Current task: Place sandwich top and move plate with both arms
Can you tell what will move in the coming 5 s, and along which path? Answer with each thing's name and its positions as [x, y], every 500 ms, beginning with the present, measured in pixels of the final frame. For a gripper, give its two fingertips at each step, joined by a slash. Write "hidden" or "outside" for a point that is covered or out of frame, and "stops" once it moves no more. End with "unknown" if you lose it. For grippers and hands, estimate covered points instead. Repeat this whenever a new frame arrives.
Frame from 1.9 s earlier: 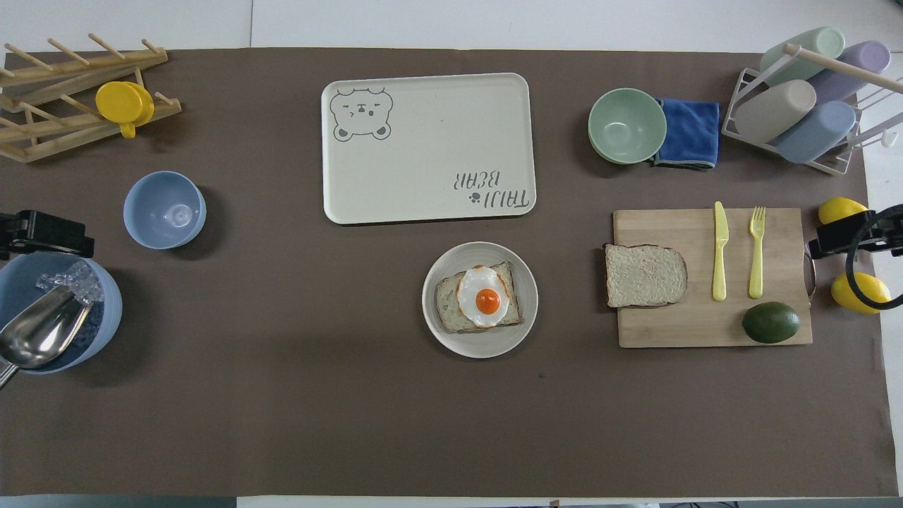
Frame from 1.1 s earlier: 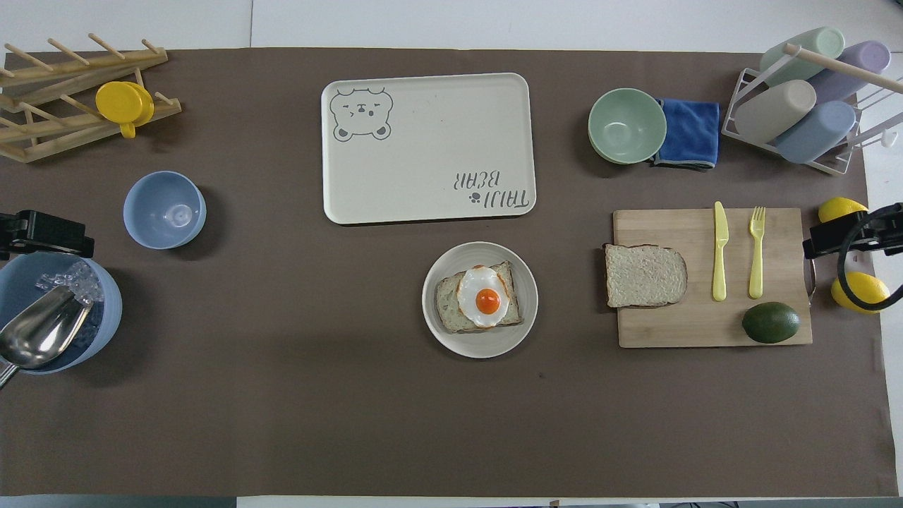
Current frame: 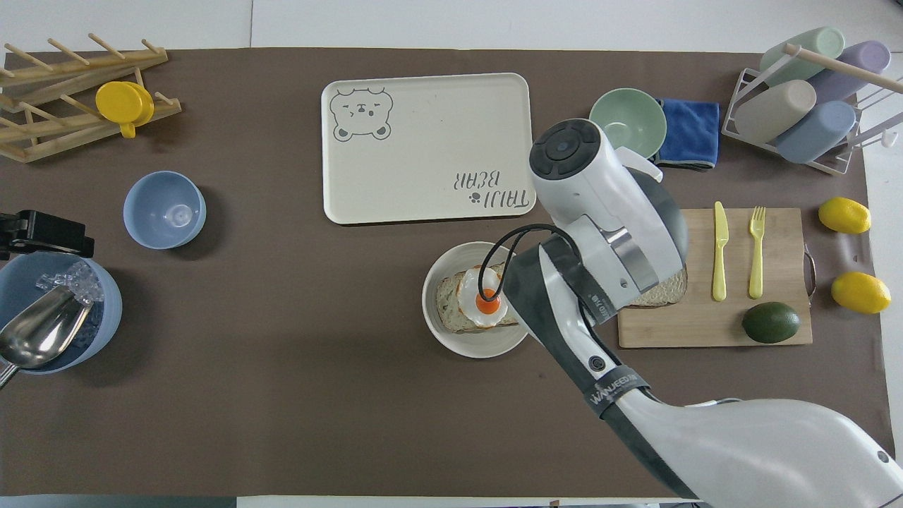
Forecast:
plain bread slice: [645, 275] [645, 275] [645, 275] [645, 275] hidden hidden [505, 288] [495, 291] stops
robot's right gripper: [636, 254]/[579, 258] [640, 272]/[588, 276] [644, 285]/[595, 289] [640, 285]/[613, 288] [640, 269]/[632, 271] [596, 288]/[589, 288] [528, 299]/[523, 299] [511, 303]/[506, 303] [500, 301]/[495, 302] [481, 306]/[476, 306] [483, 304]/[450, 305]

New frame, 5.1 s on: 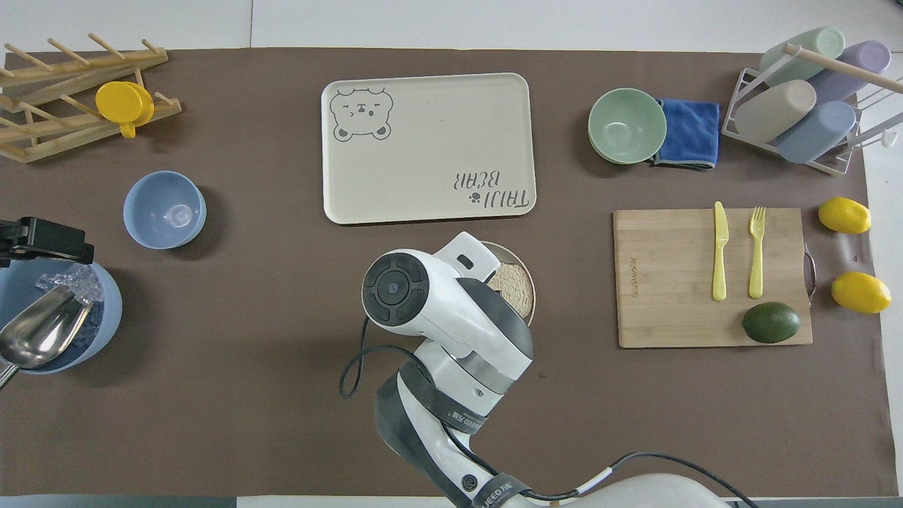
plain bread slice: [491, 294] [491, 294] [491, 294] [491, 294] [491, 294] [490, 293] [487, 286] [478, 266] [442, 200] [414, 130] [424, 120]
round white plate: [478, 299] [478, 299] [478, 299] [478, 299] [478, 299] [478, 299] [476, 293] [469, 276] [434, 214] [408, 146] [418, 134]
bread slice with fried egg: hidden hidden [473, 298] [473, 298] [473, 298] [473, 298] [472, 294] [464, 280] [429, 221] [403, 154] [414, 141]
robot's left gripper: [82, 253]/[3, 257] [112, 257]/[39, 262] [218, 251]/[159, 258] [373, 255]/[323, 260] [434, 277]/[388, 283] [430, 280]/[397, 284] [424, 286]/[420, 287] [421, 285]/[419, 286] [374, 221]/[372, 222] [347, 154]/[345, 155] [365, 143]/[364, 144]
robot's right gripper: [485, 303]/[444, 305] [491, 271]/[440, 271] [662, 226]/[596, 211] [846, 266]/[771, 255] [838, 255]/[766, 246] [836, 259]/[765, 252] [836, 266]/[765, 260] [856, 264]/[786, 259] [853, 263]/[783, 259] [835, 253]/[763, 255] [829, 250]/[754, 256]

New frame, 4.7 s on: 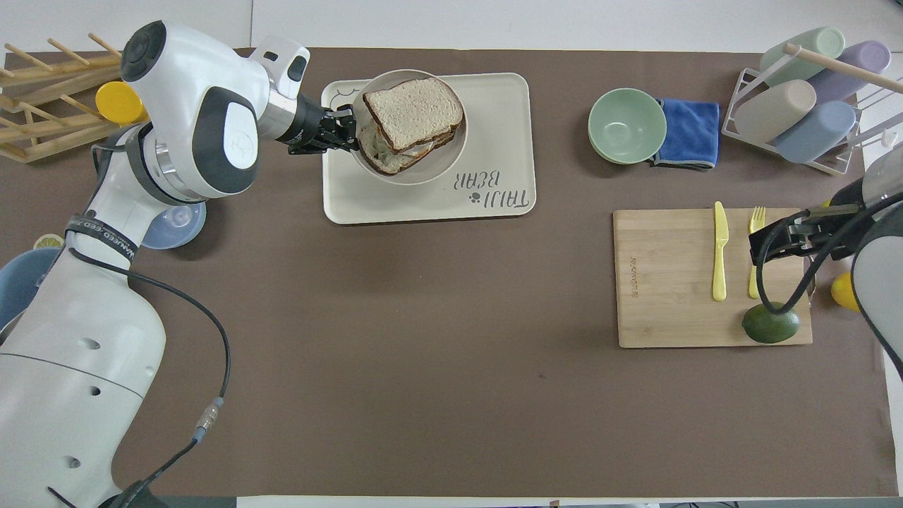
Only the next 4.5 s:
plain bread slice: [413, 111] [433, 127] stops
round white plate: [408, 127] [426, 140] stops
bread slice with fried egg: [404, 135] [423, 146] stops
robot's left gripper: [354, 143]/[352, 143] [377, 152]/[375, 152] [380, 149]/[358, 158] [303, 121]/[257, 143] [191, 134]/[131, 157] [82, 195]/[6, 215] [109, 265]/[31, 275] [97, 240]/[18, 249] [103, 234]/[26, 242] [99, 231]/[22, 239]
robot's right gripper: [831, 250]/[757, 256] [831, 250]/[756, 256] [846, 252]/[773, 252] [866, 248]/[790, 248] stops

